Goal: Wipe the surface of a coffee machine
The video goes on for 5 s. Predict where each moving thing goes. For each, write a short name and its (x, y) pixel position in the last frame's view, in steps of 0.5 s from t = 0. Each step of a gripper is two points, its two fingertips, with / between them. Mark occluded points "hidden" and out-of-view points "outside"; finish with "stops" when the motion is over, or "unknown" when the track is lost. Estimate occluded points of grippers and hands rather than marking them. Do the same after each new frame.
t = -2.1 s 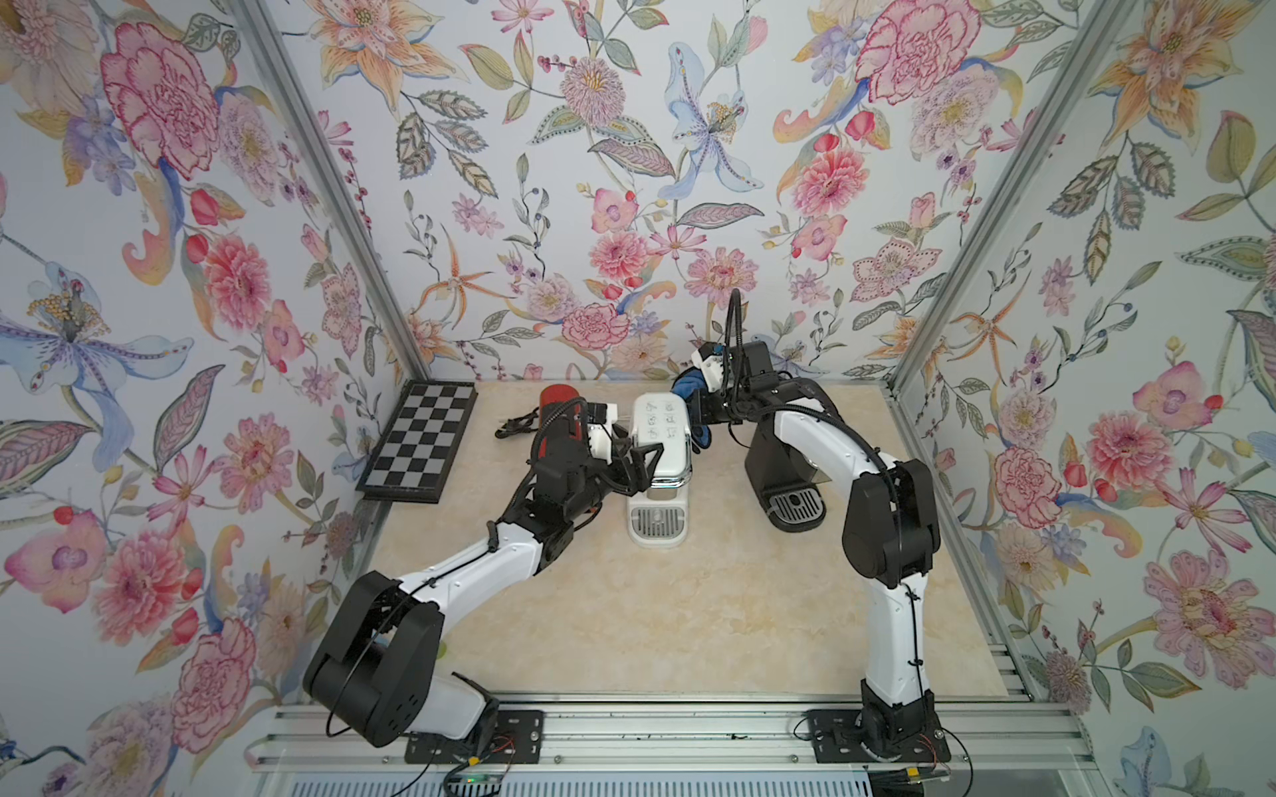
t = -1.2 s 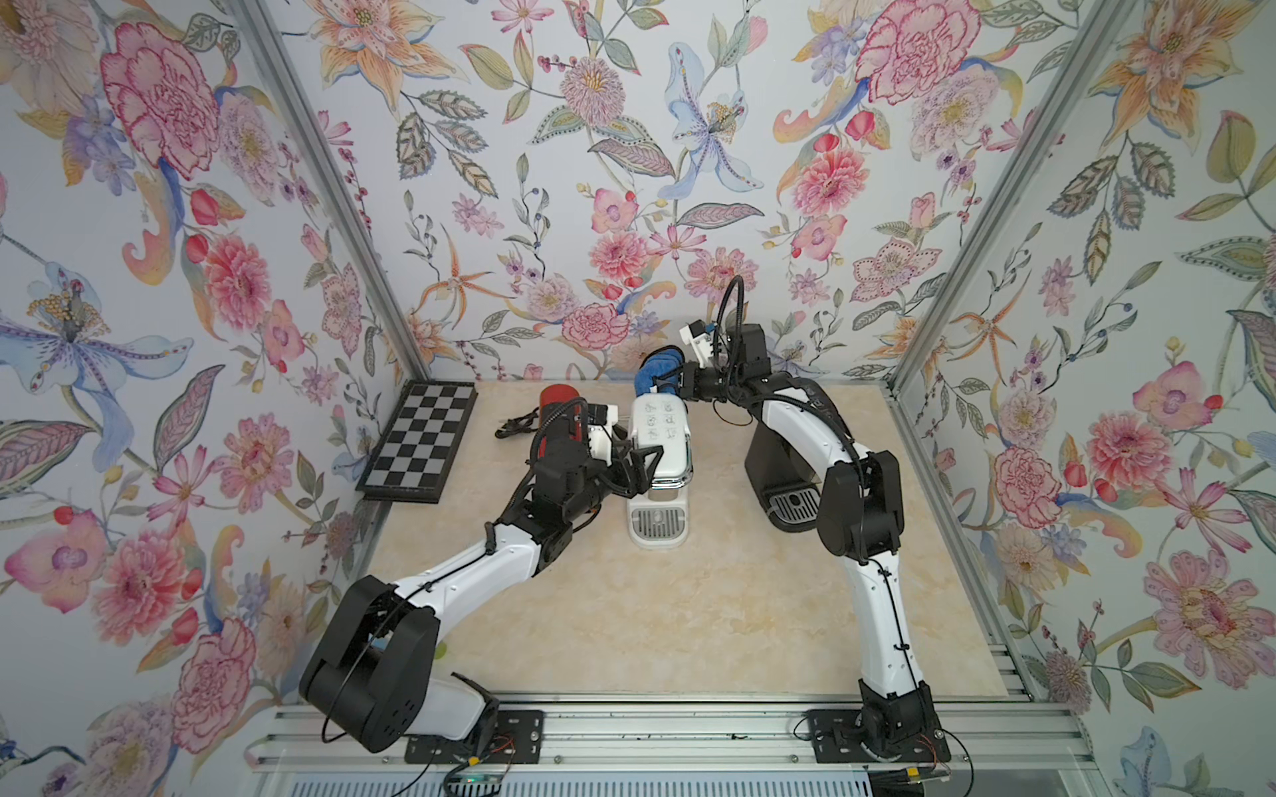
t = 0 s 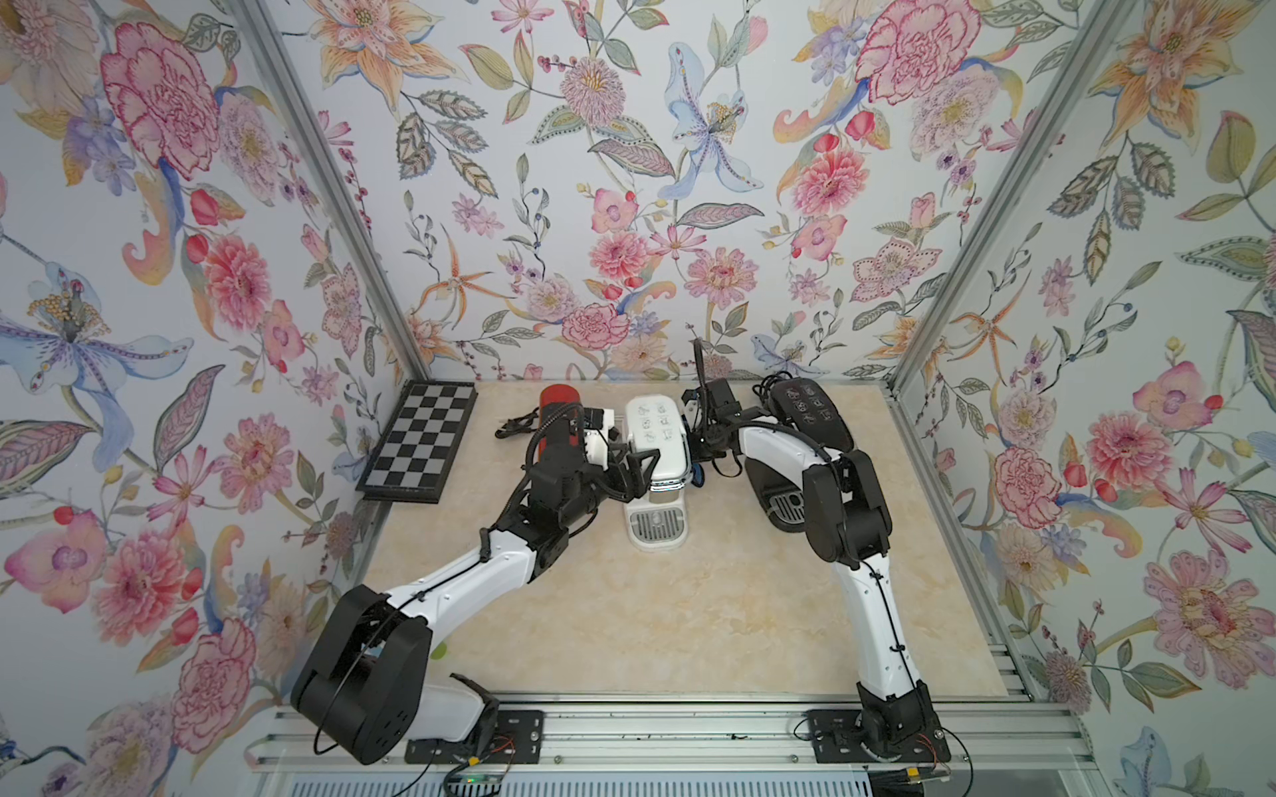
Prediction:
blue and grey cloth: (692, 446) (700, 446) (682, 516) (659, 535) (638, 534) (716, 484) (809, 440) (877, 419) (869, 432) (839, 444) (819, 451)
robot's left gripper: (630, 448)/(659, 454) (629, 451)/(659, 456) (627, 451)/(657, 457) (625, 453)/(655, 459) (618, 454)/(649, 460) (607, 445)/(640, 451) (684, 449)/(721, 463) (745, 447)/(782, 461) (748, 439)/(784, 445) (744, 433)/(778, 436) (715, 435)/(749, 435)
robot's right gripper: (675, 453)/(678, 452) (690, 444)/(693, 443) (680, 527)/(683, 526) (652, 528)/(654, 528) (637, 524)/(640, 524) (712, 477)/(715, 477) (816, 430)/(819, 431) (906, 394)/(909, 396) (861, 423)/(863, 425) (814, 436)/(816, 438) (798, 451)/(800, 453)

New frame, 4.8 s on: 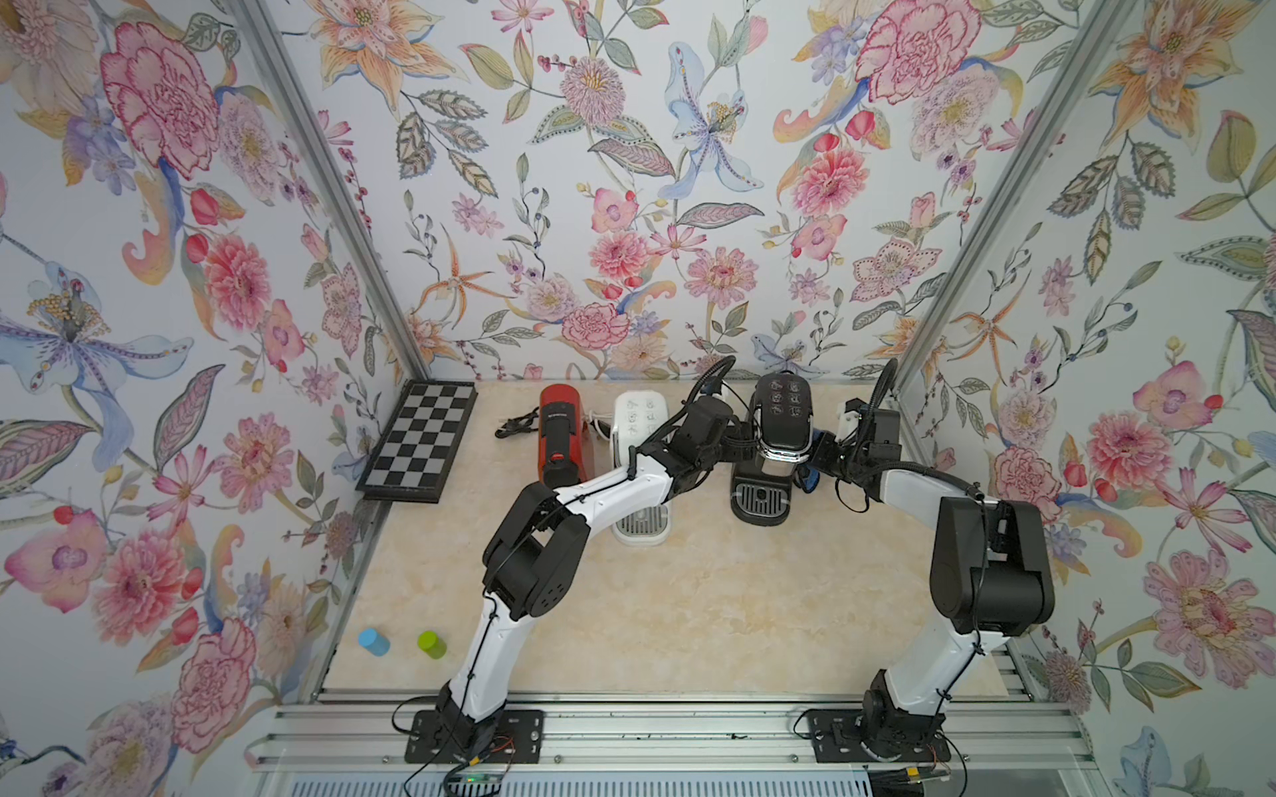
blue and grey cloth: (817, 458) (822, 437) (808, 423) (783, 412) (779, 375) (774, 373) (770, 399) (776, 391) (799, 388) (814, 431) (804, 456)
robot's left gripper: (722, 430)/(756, 431) (712, 431)/(747, 432) (719, 426)/(753, 428) (724, 438)/(757, 440) (718, 435)/(752, 437) (717, 436)/(752, 439) (721, 434)/(755, 437) (723, 446)/(756, 449) (721, 458)/(752, 461) (730, 458)/(761, 461) (738, 460)/(769, 465)
robot's right gripper: (802, 448)/(804, 449) (816, 432)/(819, 433) (805, 416)/(809, 416) (780, 409)/(783, 409) (772, 369)/(776, 370) (773, 364)/(776, 364) (767, 400)/(770, 400) (772, 383)/(776, 383) (807, 374)/(810, 375) (801, 434)/(803, 436) (790, 466)/(792, 467)

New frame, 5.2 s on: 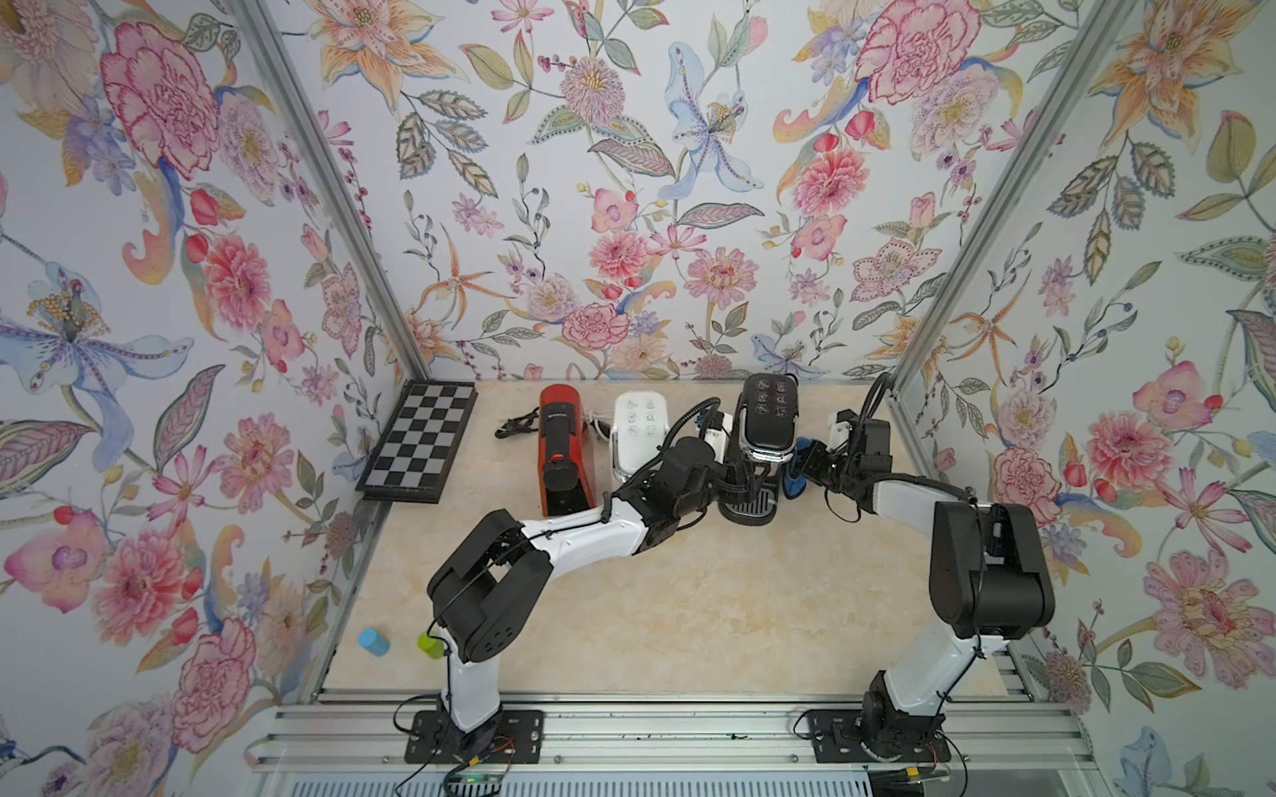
blue and grey cloth: (800, 466) (809, 437) (791, 483) (772, 503) (742, 515) (738, 511) (746, 496) (763, 479) (782, 463) (805, 444) (801, 412)
robot's left gripper: (738, 462)/(769, 466) (738, 463)/(769, 467) (736, 464)/(768, 468) (735, 465)/(766, 469) (727, 476)/(758, 480) (716, 471)/(748, 475) (715, 470)/(746, 473) (713, 468)/(745, 471) (713, 468)/(745, 471) (712, 469)/(744, 472) (700, 476)/(731, 479)
robot's right gripper: (791, 456)/(793, 457) (797, 422)/(799, 423) (778, 469)/(781, 470) (756, 505)/(759, 506) (734, 510)/(737, 510) (724, 510)/(726, 511) (744, 479)/(746, 480) (751, 470)/(752, 471) (767, 447)/(768, 448) (800, 446)/(802, 448) (798, 382)/(801, 382)

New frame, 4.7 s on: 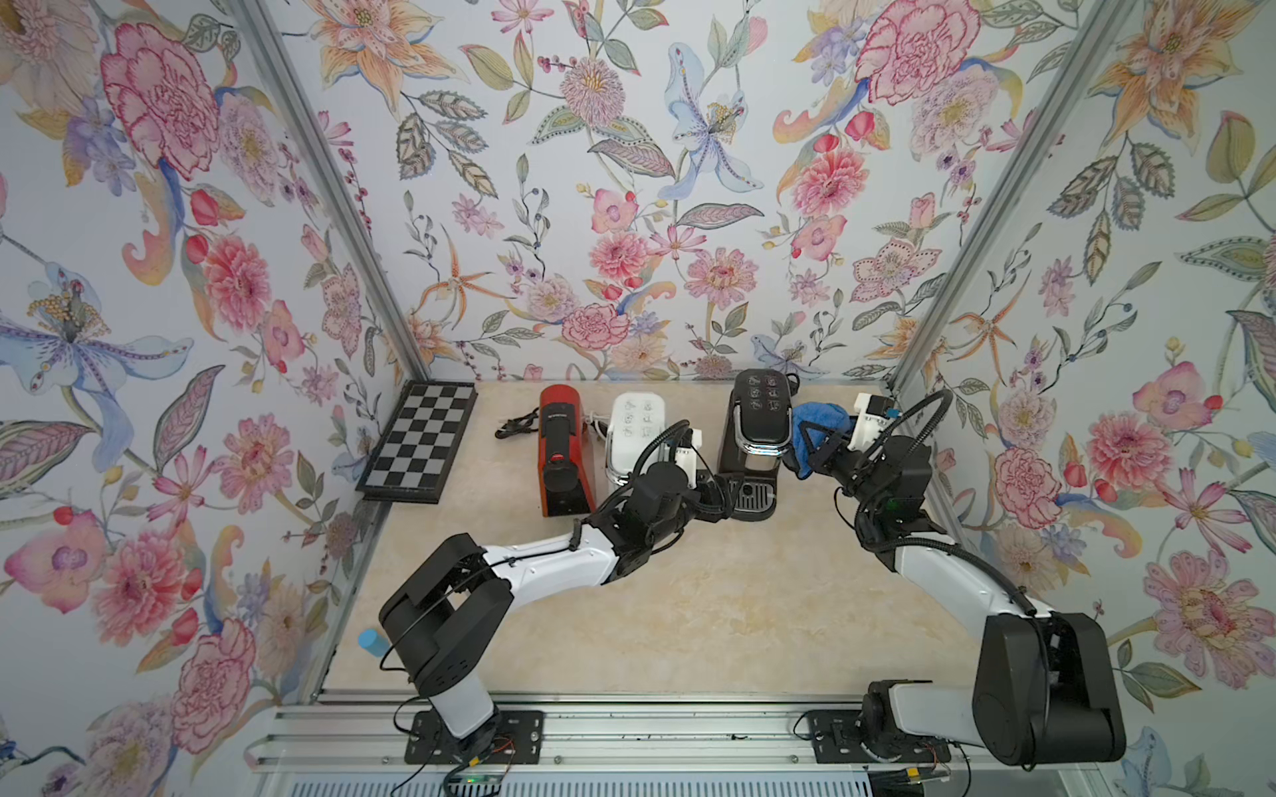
blue and grey cloth: (815, 436) (792, 397) (753, 408) (729, 415) (747, 408) (702, 402) (702, 385) hidden hidden hidden (716, 385)
robot's left gripper: (710, 472)/(741, 475) (698, 479)/(730, 481) (684, 479)/(716, 481) (683, 480)/(715, 481) (685, 481)/(717, 483) (684, 481)/(715, 482) (672, 484)/(704, 485) (665, 485)/(697, 486) stops
robot's right gripper: (802, 424)/(804, 424) (787, 385)/(791, 385) (697, 400)/(700, 399) (732, 407)/(735, 407) (750, 400)/(754, 399) (698, 388)/(701, 386) (702, 394)/(705, 392) (707, 424)/(709, 421) (701, 439)/(703, 437) (707, 431)/(710, 428) (716, 394)/(718, 391)

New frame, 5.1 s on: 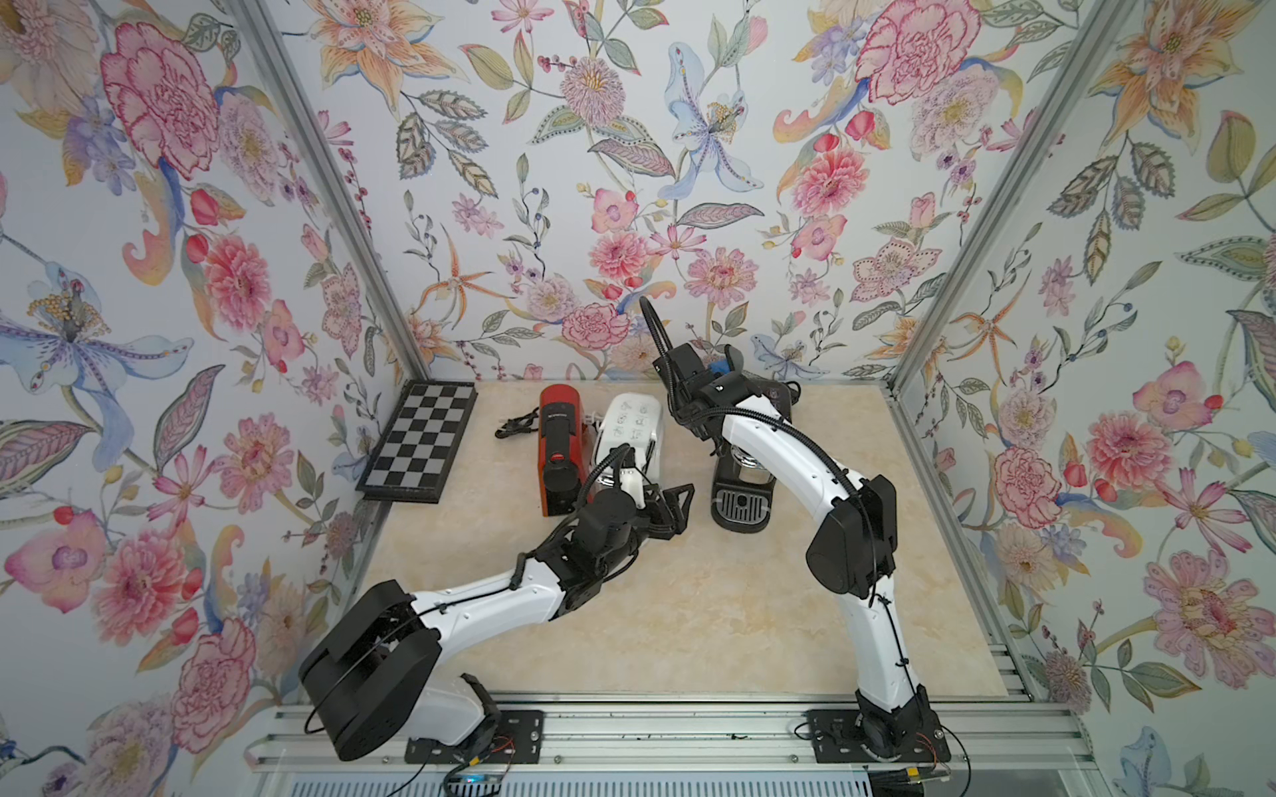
blue and grey cloth: (716, 385) hidden hidden (728, 380) (743, 375) (758, 370) (769, 373) (771, 389) (774, 405) (778, 426) (792, 461)
robot's right gripper: (716, 400)/(719, 397) (710, 429)/(712, 426) (714, 413)/(717, 410) (722, 402)/(725, 400) (713, 420)/(715, 418) (744, 372)/(747, 372) (765, 368)/(768, 368) (765, 394)/(767, 395) (753, 437)/(754, 438) (762, 457)/(764, 458) (794, 453)/(797, 453)

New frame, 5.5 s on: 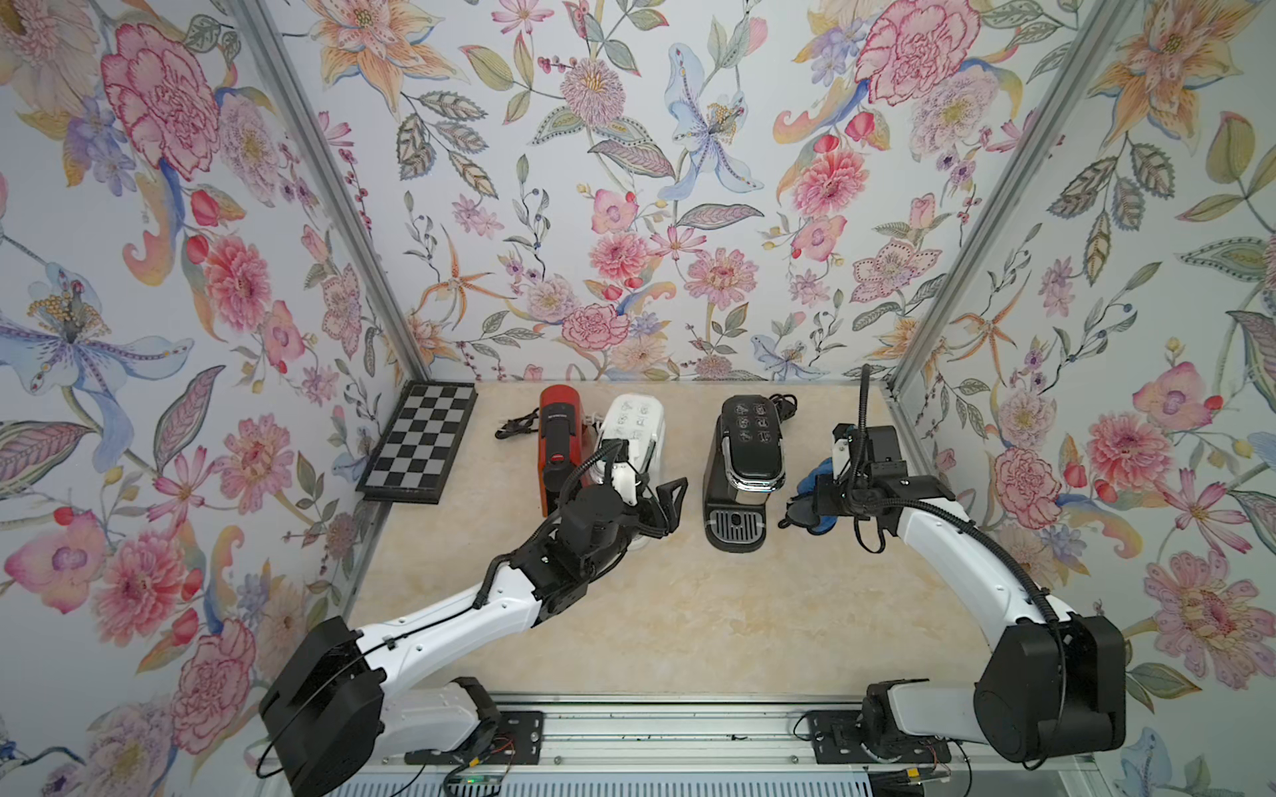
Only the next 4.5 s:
blue and grey cloth: (811, 500) (808, 549) (809, 568) stops
robot's left gripper: (650, 476)/(685, 481) (630, 489)/(666, 494) (585, 511)/(624, 512) (510, 522)/(558, 510) (428, 543)/(480, 515) (377, 549)/(426, 514) (395, 527)/(446, 499) (420, 513)/(475, 496) (440, 496)/(494, 487) (441, 498)/(494, 490)
robot's right gripper: (821, 492)/(825, 492) (813, 540)/(830, 542) (807, 525)/(853, 533) (836, 507)/(889, 518) (850, 521)/(905, 536) (844, 501)/(897, 514) (823, 496)/(874, 502) (817, 491)/(867, 493) stops

